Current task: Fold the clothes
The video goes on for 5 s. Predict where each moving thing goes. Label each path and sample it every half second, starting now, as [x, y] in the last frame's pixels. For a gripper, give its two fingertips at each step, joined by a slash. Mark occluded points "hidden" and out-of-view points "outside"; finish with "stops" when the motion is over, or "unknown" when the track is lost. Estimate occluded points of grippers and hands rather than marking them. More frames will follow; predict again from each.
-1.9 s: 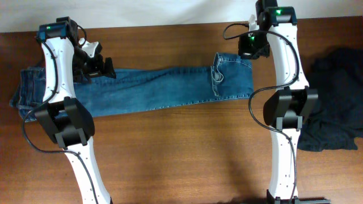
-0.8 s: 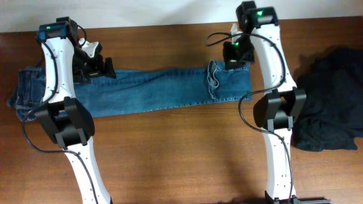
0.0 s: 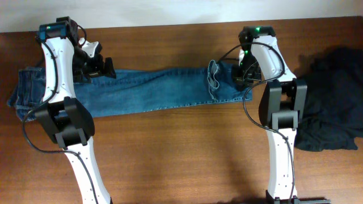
blue jeans: [130, 90] [130, 90] [130, 90] [130, 90] [130, 90] [144, 89] [149, 88] [149, 88] [152, 87] [150, 88] [147, 89]
robot's right gripper: [239, 90]/[240, 90] [235, 73]/[261, 75] [237, 78]/[259, 77] [233, 82]/[253, 81] [238, 82]/[245, 82] [261, 77]/[261, 77] [260, 65]/[261, 65] [237, 67]/[240, 67] [264, 64]/[267, 64] [251, 64]/[254, 64] [250, 74]/[253, 74]

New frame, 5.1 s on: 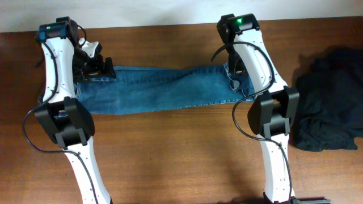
blue jeans: [147, 89] [142, 89] [141, 89] [142, 89] [142, 89] [137, 88] stops
robot's right gripper: [250, 74]/[254, 74] [227, 79]/[238, 75] [196, 86]/[215, 82] [208, 66]/[225, 64] [238, 70]/[240, 71] [213, 84]/[214, 84] [213, 78]/[213, 78] [218, 84]/[220, 84] [212, 93]/[212, 93] [209, 66]/[210, 66] [206, 71]/[206, 71]

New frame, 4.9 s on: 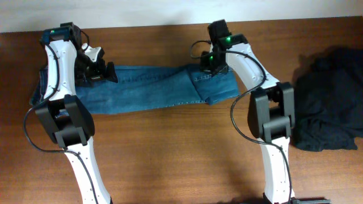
blue jeans: [134, 88] [139, 88] [142, 88] [142, 88] [141, 88] [141, 88] [163, 85] [190, 82] [184, 81] [178, 80] [174, 80]
robot's right gripper: [206, 70]/[206, 70] [216, 69]/[217, 69] [249, 45]/[263, 50] [237, 73]/[259, 68] [226, 87]/[243, 82] [234, 83]/[235, 83] [264, 85]/[265, 85] [281, 65]/[282, 65] [252, 63]/[254, 63] [248, 63]/[249, 63] [225, 63]/[225, 63]

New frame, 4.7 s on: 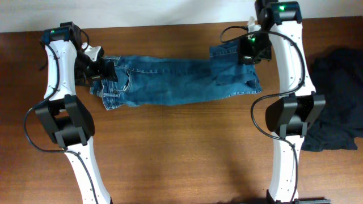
robot's left gripper: [94, 86]/[117, 81] [94, 86]/[117, 81] [94, 86]/[117, 81] [94, 86]/[117, 81] [94, 85]/[117, 81] [94, 86]/[117, 81] [94, 85]/[117, 81] [94, 85]/[117, 80] [85, 87]/[110, 82] [91, 93]/[112, 87] [98, 90]/[117, 83]
robot's right gripper: [240, 63]/[241, 63] [218, 65]/[219, 65] [209, 70]/[220, 71] [210, 57]/[219, 57] [209, 77]/[214, 77] [209, 75]/[215, 76] [206, 78]/[214, 79] [204, 70]/[219, 71] [228, 46]/[254, 50] [236, 48]/[263, 54] [236, 48]/[263, 54]

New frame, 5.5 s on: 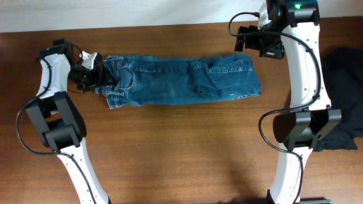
blue jeans: [177, 80] [181, 81] [175, 82] [163, 84] [149, 83] [154, 82] [163, 80] [177, 77] [191, 78] [197, 78] [197, 80]
robot's left gripper: [103, 87]/[116, 83] [112, 87]/[112, 87] [113, 89]/[113, 89] [87, 89]/[87, 89] [77, 74]/[77, 74] [117, 63]/[117, 63] [143, 54]/[143, 54] [180, 47]/[180, 47] [210, 46]/[210, 46] [222, 49]/[222, 49] [230, 50]/[234, 50]
robot's right gripper: [236, 49]/[263, 55] [235, 51]/[262, 57] [233, 65]/[259, 70] [236, 65]/[261, 70] [240, 65]/[267, 70] [241, 72]/[267, 75] [252, 79]/[276, 86] [254, 88]/[277, 96] [253, 92]/[276, 100] stops

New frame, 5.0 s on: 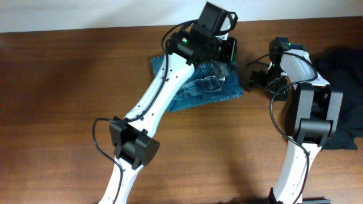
robot's left gripper: [230, 50]/[234, 50] [178, 52]/[182, 53] [173, 62]/[173, 62] [199, 70]/[199, 70] [207, 80]/[208, 80] [207, 76]/[209, 77] [165, 64]/[190, 66] [149, 72]/[172, 70] [147, 79]/[166, 73] [157, 84]/[174, 75] [173, 83]/[175, 82]
robot's right gripper: [251, 91]/[273, 100] [251, 92]/[273, 101] [250, 91]/[273, 100] [241, 89]/[263, 97] stops

